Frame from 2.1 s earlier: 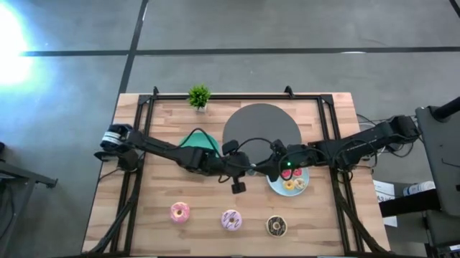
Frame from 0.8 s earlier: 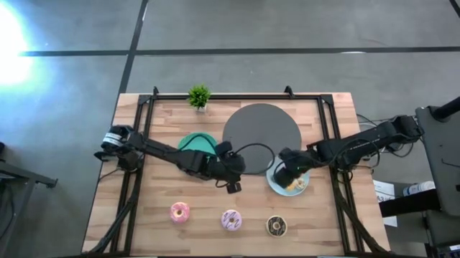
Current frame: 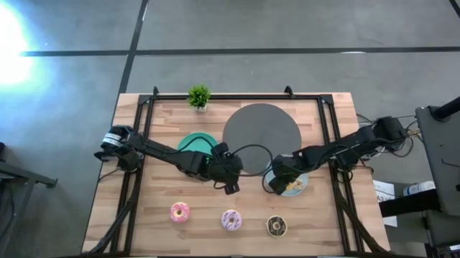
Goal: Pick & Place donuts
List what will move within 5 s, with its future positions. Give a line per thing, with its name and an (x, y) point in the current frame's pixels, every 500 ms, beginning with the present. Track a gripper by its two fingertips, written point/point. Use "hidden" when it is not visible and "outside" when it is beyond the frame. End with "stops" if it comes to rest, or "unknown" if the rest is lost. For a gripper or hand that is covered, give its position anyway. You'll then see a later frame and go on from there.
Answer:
chocolate donut: (277, 226) (277, 226) (277, 226) (277, 226) (277, 226) (275, 227) (267, 216) (247, 187) (228, 160) (215, 156) (209, 157)
robot's left gripper: (237, 161)/(239, 170) (236, 161)/(238, 170) (226, 171)/(227, 180) (218, 176)/(220, 185) (208, 171)/(210, 180) (200, 164)/(203, 172) (196, 162)/(199, 170) (195, 162)/(196, 171) (206, 157)/(205, 166) (212, 153)/(211, 161) (207, 153)/(206, 158)
robot's right gripper: (278, 184)/(278, 183) (278, 177)/(281, 173) (279, 196)/(278, 190) (279, 222)/(276, 213) (282, 222)/(287, 216) (279, 226)/(285, 222) (273, 226)/(276, 224) (247, 187)/(248, 186) (231, 158)/(231, 158) (215, 158)/(216, 158) (214, 157)/(214, 157)

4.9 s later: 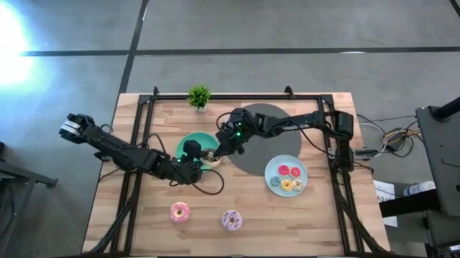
chocolate donut: (211, 157) (205, 158) (196, 158) (194, 159) stops
purple donut: (231, 220) (231, 220) (231, 220) (231, 220) (231, 220) (231, 220) (231, 220) (231, 220) (231, 220) (231, 218) (214, 170)
robot's left gripper: (208, 153)/(206, 160) (203, 156)/(202, 156) (192, 158)/(192, 160) (191, 153)/(190, 161) (187, 152)/(186, 160) (179, 155)/(181, 163) (181, 166)/(185, 173) (175, 176)/(181, 182) (177, 174)/(182, 180) (177, 172)/(181, 180) (170, 172)/(175, 179)
robot's right gripper: (214, 157)/(214, 157) (214, 153)/(217, 153) (220, 146)/(228, 145) (222, 146)/(231, 144) (225, 147)/(233, 145) (240, 176)/(245, 168) (243, 199)/(244, 188) (237, 212)/(237, 200) (229, 216)/(230, 203) (232, 218)/(232, 207) (213, 170)/(214, 170)

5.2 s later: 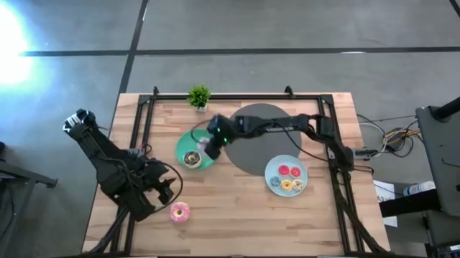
purple donut: (206, 146) (208, 149) (210, 151) (210, 151) (210, 151) (209, 151) (209, 151) (209, 151) (210, 152) stops
pink donut: (180, 212) (180, 212) (180, 212) (180, 212) (180, 212) (180, 212) (185, 193) (194, 156) (195, 142) stops
robot's left gripper: (170, 171)/(175, 178) (171, 170)/(177, 176) (171, 169)/(177, 175) (170, 172)/(176, 178) (178, 198)/(181, 206) (180, 202)/(181, 211) (187, 199)/(187, 200) (191, 139)/(192, 139) (194, 140)/(194, 140) (191, 138)/(195, 142) (190, 139)/(193, 143)
robot's right gripper: (209, 147)/(209, 146) (208, 148)/(209, 146) (210, 145)/(213, 138) (216, 154)/(216, 145) (236, 163)/(237, 153) (242, 168)/(244, 159) (243, 166)/(245, 156) (249, 159)/(252, 150) stops

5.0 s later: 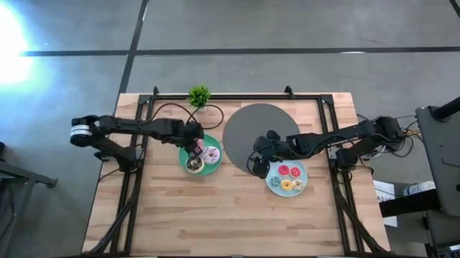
robot's left gripper: (190, 139)/(193, 143) (193, 139)/(196, 144) (194, 140)/(196, 144) (195, 138)/(197, 142) (196, 141)/(198, 144) (195, 142)/(198, 146) (193, 139)/(198, 147) (190, 145)/(194, 154) (188, 159)/(190, 168) (202, 168)/(200, 177) (192, 162)/(189, 171)
robot's right gripper: (250, 159)/(254, 150) (242, 162)/(246, 155) (215, 148)/(217, 147) (201, 148)/(202, 148) (203, 147)/(203, 147) (204, 150)/(204, 149) (203, 148)/(203, 147) (203, 149)/(203, 149) (245, 154)/(245, 154) (278, 163)/(277, 162) (292, 157)/(291, 157)

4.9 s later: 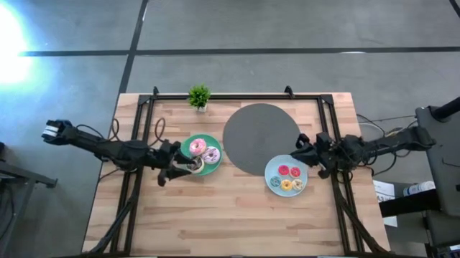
robot's left gripper: (194, 163)/(191, 171) (188, 164)/(184, 172) (187, 169)/(184, 176) (187, 169)/(184, 177) (187, 169)/(184, 177) (187, 169)/(184, 177) (187, 169)/(184, 177) (187, 168)/(183, 176) (183, 140)/(183, 148) (182, 148)/(181, 158) (183, 148)/(181, 158)
robot's right gripper: (291, 156)/(290, 155) (288, 159)/(288, 158) (288, 160)/(287, 159) (301, 150)/(300, 149) (297, 152)/(297, 151) (293, 156)/(292, 154) stops

